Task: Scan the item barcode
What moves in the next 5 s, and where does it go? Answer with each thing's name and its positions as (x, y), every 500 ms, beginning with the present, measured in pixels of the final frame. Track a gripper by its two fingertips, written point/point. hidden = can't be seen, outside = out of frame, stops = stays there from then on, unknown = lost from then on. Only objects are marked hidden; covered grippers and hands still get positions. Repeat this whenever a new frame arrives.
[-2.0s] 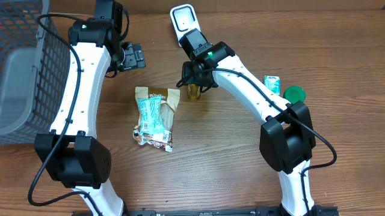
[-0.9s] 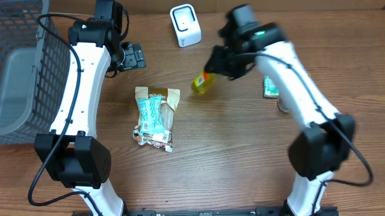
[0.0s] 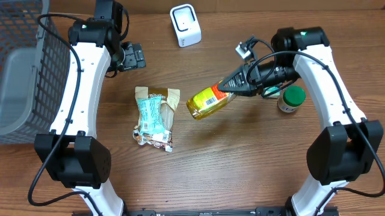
yellow liquid bottle: (212, 100) (197, 110) (196, 106) (194, 82) (192, 47) (190, 11) (187, 4) (184, 8) hidden hidden (268, 69)
robot's right gripper: (220, 89)/(222, 91) (206, 100)/(206, 101) (205, 97)/(205, 97) (216, 82)/(222, 82) outside (184, 9)/(189, 3) (181, 8)/(185, 1) (179, 15)/(183, 8) outside (214, 18)/(223, 14) (271, 55)/(280, 56)

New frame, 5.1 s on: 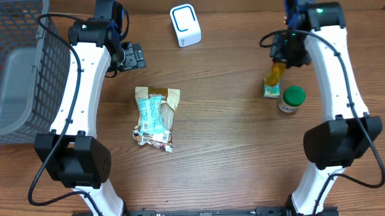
yellow liquid bottle: (275, 73) (274, 85) (274, 97) (273, 104) stops
robot's left gripper: (107, 71)/(138, 64) (107, 71)/(138, 64) (107, 71)/(138, 64) (107, 71)/(138, 64) (107, 71)/(138, 64) (107, 71)/(138, 64) (107, 71)/(138, 64) (107, 71)/(138, 64) (111, 77)/(141, 70) (110, 82)/(141, 75) (110, 83)/(141, 75)
robot's right gripper: (276, 60)/(285, 62) (274, 81)/(283, 83) (275, 90)/(285, 92) (271, 90)/(290, 94) (256, 60)/(277, 66) (202, 60)/(227, 65) (195, 61)/(219, 64) (195, 61)/(219, 64) (195, 61)/(219, 64) (196, 65)/(221, 69) (193, 68)/(217, 72)

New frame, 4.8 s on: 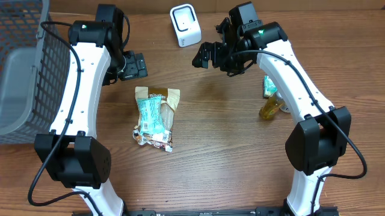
teal packet: (151, 115) (151, 115) (151, 115) (151, 115) (154, 115) (157, 115) (158, 115) (159, 115) (164, 114) (158, 117) (156, 118)
brown and clear snack pouch: (156, 119) (156, 119) (156, 119) (156, 119) (157, 119) (159, 119) (159, 119) (159, 119) (161, 126) stops
robot's left gripper: (110, 83)/(141, 75) (110, 83)/(141, 75) (111, 82)/(141, 74) (129, 98)/(129, 98) (132, 119)/(143, 116) (137, 124)/(146, 122) (146, 117)/(155, 114) (148, 118)/(155, 117) (155, 121)/(155, 121) (165, 108)/(165, 108) (147, 110)/(151, 109)
robot's right gripper: (195, 65)/(220, 69) (174, 83)/(199, 84) (174, 99)/(200, 98) (161, 116)/(186, 116) (161, 116)/(186, 116) (161, 116)/(186, 116) (161, 116)/(187, 116) (161, 116)/(187, 116) (163, 114)/(182, 116) (166, 104)/(178, 107) (173, 102)/(188, 104)

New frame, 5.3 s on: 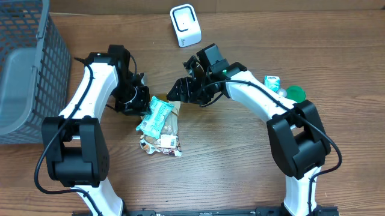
teal packet: (155, 117) (155, 117) (155, 117) (154, 116) (154, 116) (156, 115) (160, 114) (166, 113) (178, 103) (183, 96) (183, 100)
robot's left gripper: (145, 114)/(151, 113) (145, 117)/(151, 116) (145, 116)/(151, 115) (146, 115)/(151, 114) (146, 115)/(151, 114) (148, 114)/(149, 114) (150, 115)/(150, 115) (158, 106)/(170, 105) (158, 104)/(175, 104) (178, 106)/(190, 109) (181, 109)/(182, 110)
robot's right gripper: (169, 99)/(182, 101) (161, 102)/(174, 102) (162, 106)/(175, 106) (158, 109)/(170, 108) (159, 109)/(167, 108) (162, 106)/(167, 106) (163, 105)/(163, 105) (169, 101)/(169, 101) (187, 89)/(187, 89) (186, 82)/(186, 82) (185, 81)/(186, 86)

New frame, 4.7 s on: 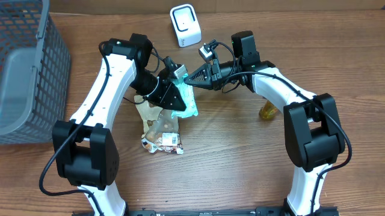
teal packet: (183, 96) (183, 102) (183, 103) (190, 86) (179, 78) (169, 71) (165, 69) (165, 78) (166, 83) (172, 87) (182, 92)
robot's left gripper: (181, 107)/(184, 108) (182, 112)/(183, 112) (177, 110)/(189, 115) (162, 89)/(171, 91) (167, 83)/(173, 85) (170, 83)/(175, 85) (170, 82)/(174, 85) (169, 91)/(170, 91) (169, 97)/(169, 97) (182, 107)/(182, 107) (183, 108)/(183, 108)
robot's right gripper: (186, 83)/(186, 83) (185, 82)/(186, 86) (184, 88)/(184, 88) (193, 74)/(193, 75) (183, 65)/(183, 65) (174, 59)/(174, 60) (171, 60)/(171, 60) (168, 62)/(171, 65) (184, 69)/(183, 72) (182, 74)/(181, 76) (183, 76)/(183, 76)

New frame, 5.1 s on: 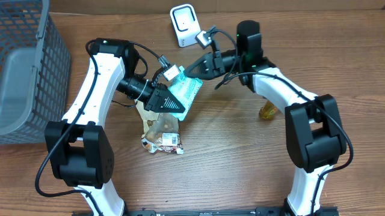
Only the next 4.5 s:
teal packet: (183, 93) (183, 93) (183, 93) (177, 90) (173, 89) (173, 87) (172, 82) (172, 76) (171, 74) (171, 73)
robot's left gripper: (183, 108)/(183, 109) (183, 108)/(183, 109) (182, 109)/(182, 109) (177, 105)/(177, 106) (177, 104)/(177, 104) (177, 103)/(177, 103) (177, 103)/(177, 103) (172, 99)/(179, 110) (163, 89)/(174, 98) (122, 83)/(145, 81)
robot's right gripper: (186, 73)/(185, 73) (190, 74)/(189, 76) (187, 76)/(185, 79) (186, 77)/(184, 80) (177, 82)/(176, 84) (176, 76)/(177, 78) (177, 76)/(177, 76) (177, 66)/(177, 66) (178, 63)/(178, 63) (179, 62)/(179, 62)

